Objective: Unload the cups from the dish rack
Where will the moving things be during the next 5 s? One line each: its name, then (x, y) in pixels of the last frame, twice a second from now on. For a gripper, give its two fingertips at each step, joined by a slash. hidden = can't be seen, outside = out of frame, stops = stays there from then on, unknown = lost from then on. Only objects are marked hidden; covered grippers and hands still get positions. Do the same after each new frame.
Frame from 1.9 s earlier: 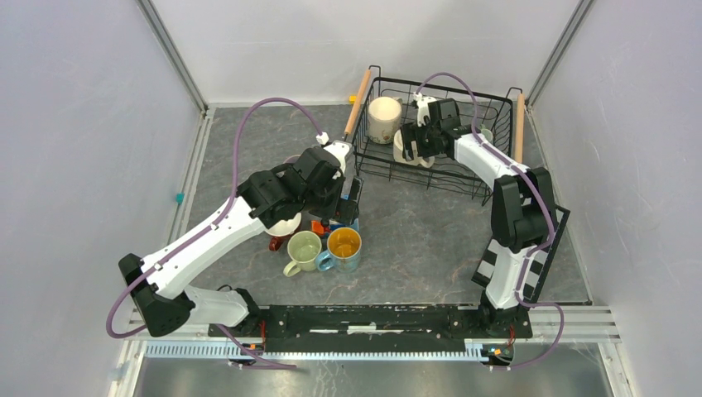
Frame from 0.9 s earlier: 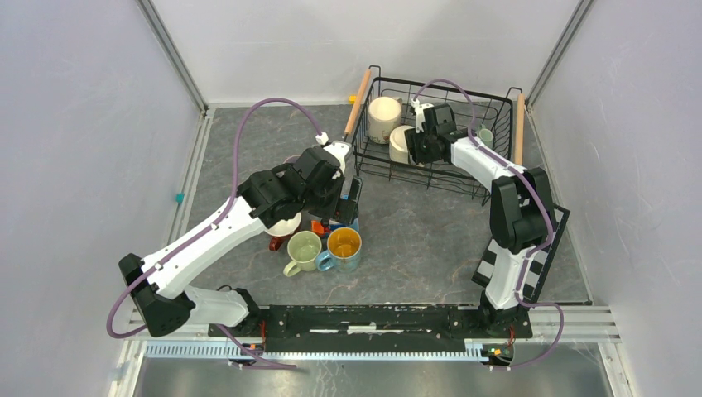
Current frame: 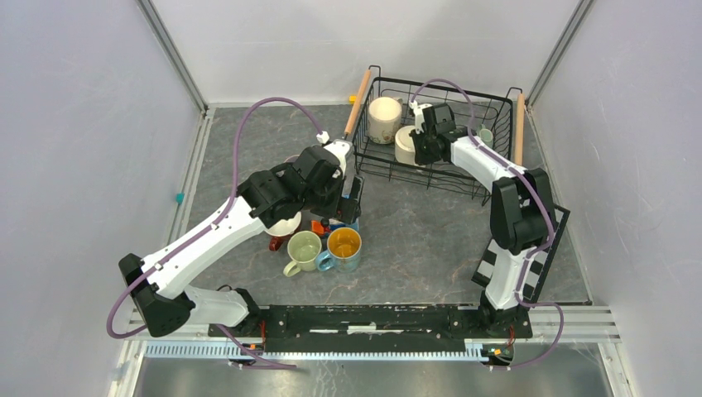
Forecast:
plain cream mug: (409, 146) (422, 140) (427, 120) (416, 100) (396, 92) (384, 88) (376, 87) (373, 87) (373, 89) (386, 127) (398, 190)
robot's left gripper: (328, 202)/(359, 212) (344, 189)/(375, 194) (358, 158)/(386, 154) (365, 129)/(385, 115) (365, 100)/(375, 82) (365, 97)/(372, 79) (373, 86)/(372, 74) (373, 78)/(373, 76) (373, 77)/(373, 75) (397, 116)/(398, 115) (413, 191)/(415, 191)
robot's right gripper: (420, 160)/(423, 159) (432, 157)/(436, 157) (437, 135)/(442, 135) (426, 119)/(430, 119) (401, 113)/(404, 114) (392, 111)/(394, 112) (384, 113)/(385, 114) (381, 115)/(381, 115) (391, 109)/(404, 108) (434, 89)/(466, 89) (460, 88)/(490, 95)

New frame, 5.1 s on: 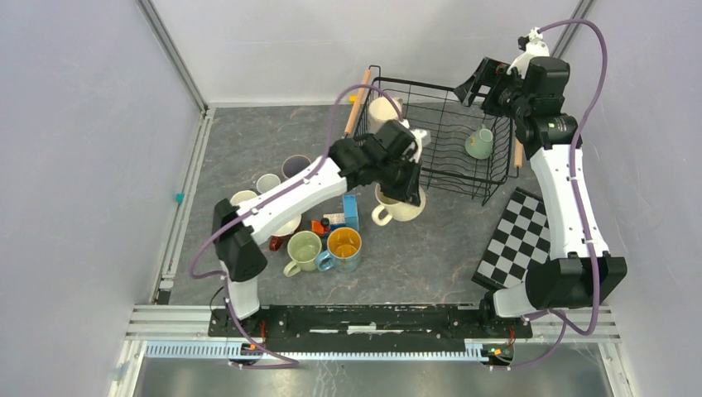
plain cream mug: (400, 204) (392, 216) (383, 218) stops
robot's left gripper: (416, 202)/(418, 202) (407, 216)/(408, 217) (400, 214)/(402, 214) (391, 218)/(393, 218) (389, 218)/(395, 218) (382, 209)/(412, 211) (382, 171)/(416, 173) (351, 159)/(384, 162) (342, 166)/(375, 170) stops
robot's right gripper: (458, 89)/(488, 96) (458, 89)/(487, 96) (455, 93)/(484, 100) (452, 98)/(481, 105) (451, 100)/(479, 107) (450, 101)/(478, 108) (448, 106)/(477, 112) (423, 104)/(452, 105) (402, 92)/(428, 97) (388, 93)/(411, 102) (390, 100)/(410, 110)

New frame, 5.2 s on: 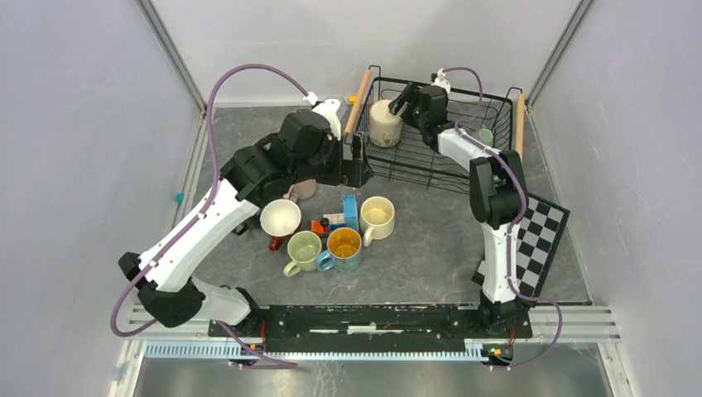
floral mug with green interior: (385, 123) (385, 123) (385, 123) (385, 123) (385, 126) (387, 138) (389, 148) (387, 149) stops
robot's left gripper: (338, 168)/(371, 172) (337, 170)/(370, 174) (336, 170)/(369, 174) (336, 170)/(368, 173) (336, 170)/(368, 173) (337, 171)/(369, 175) (337, 172)/(369, 176) (339, 174)/(371, 178) (345, 178)/(376, 182) (346, 179)/(377, 183) (348, 183)/(379, 188)
robot's right gripper: (391, 105)/(409, 115) (393, 114)/(408, 122) (391, 76)/(406, 85) (393, 94)/(404, 101) (396, 99)/(404, 104) (400, 115)/(408, 120) (416, 125)/(424, 129) (410, 103)/(423, 108) (404, 126)/(417, 127) (410, 146)/(423, 146) (412, 151)/(426, 150)

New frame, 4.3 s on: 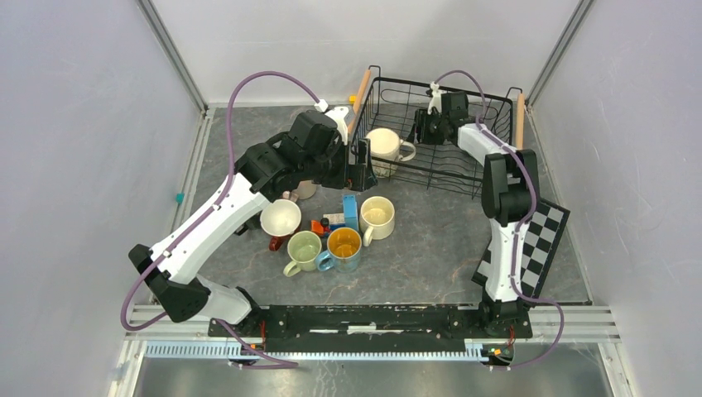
floral mug with green interior: (384, 151) (383, 152) (382, 152) (382, 152) (380, 151) (381, 148) (394, 148) (399, 146) (394, 141) (391, 126) (391, 107)
robot's left gripper: (345, 178)/(376, 182) (348, 181)/(378, 185) (347, 182)/(378, 187) (347, 182)/(378, 187) (347, 182)/(378, 187) (348, 183)/(379, 187) (348, 183)/(379, 187) (348, 183)/(379, 187) (348, 185)/(378, 189) (345, 176)/(375, 179) (353, 150)/(379, 142)
robot's right gripper: (408, 141)/(420, 141) (411, 151)/(423, 150) (411, 146)/(427, 140) (401, 143)/(413, 131) (395, 159)/(402, 151) (398, 157)/(401, 154) (413, 153)/(417, 150) (417, 150)/(421, 148) (407, 147)/(411, 145) (413, 122)/(418, 120) (419, 106)/(424, 104)

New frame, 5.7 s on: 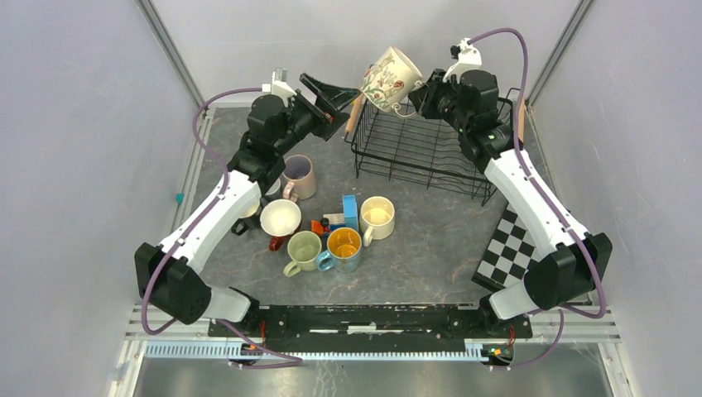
floral mug with green interior: (391, 79) (381, 75) (372, 72) (370, 73) (369, 81) (359, 98) (315, 129) (273, 182) (238, 248) (240, 256) (245, 257)
robot's left gripper: (350, 114)/(359, 92) (363, 92)/(362, 72) (365, 78)/(359, 65) (364, 71)/(363, 68) (366, 69)/(365, 67) (364, 87)/(364, 85) (323, 112)/(326, 110) (273, 177)/(276, 175) (252, 237)/(255, 235) (257, 244)/(260, 241) (260, 244)/(262, 241)
robot's right gripper: (411, 93)/(415, 93) (397, 90)/(401, 91) (389, 89)/(393, 89) (387, 92)/(390, 92) (384, 91)/(397, 90) (400, 93)/(423, 89) (399, 108)/(427, 106) (395, 113)/(424, 110) (395, 118)/(423, 114) (394, 122)/(422, 117) (392, 124)/(420, 119)

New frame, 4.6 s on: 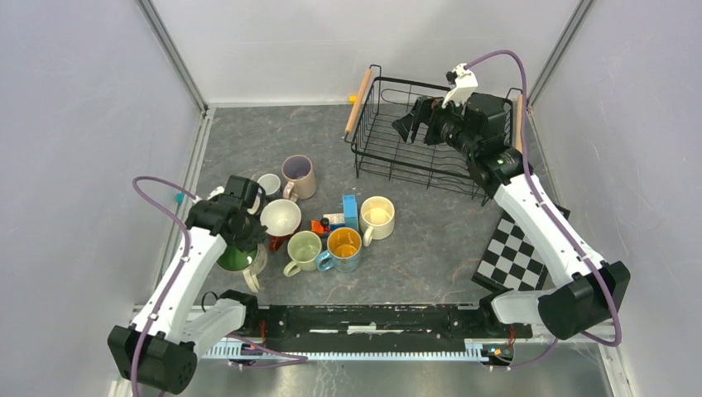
robot's left gripper: (257, 244)/(259, 241) (261, 244)/(263, 242) (264, 243)/(265, 240) (260, 242)/(265, 235) (246, 232)/(265, 208) (257, 194)/(284, 175) (308, 170)/(339, 167) (341, 168)/(369, 173) (347, 174)/(373, 180) stops
robot's right gripper: (394, 122)/(422, 118) (391, 125)/(419, 120) (390, 126)/(417, 121) (389, 128)/(416, 122) (388, 128)/(415, 123) (390, 129)/(418, 124) (401, 121)/(432, 119) (440, 120)/(472, 123) (451, 117)/(483, 119) (459, 123)/(489, 126) (464, 124)/(494, 127)

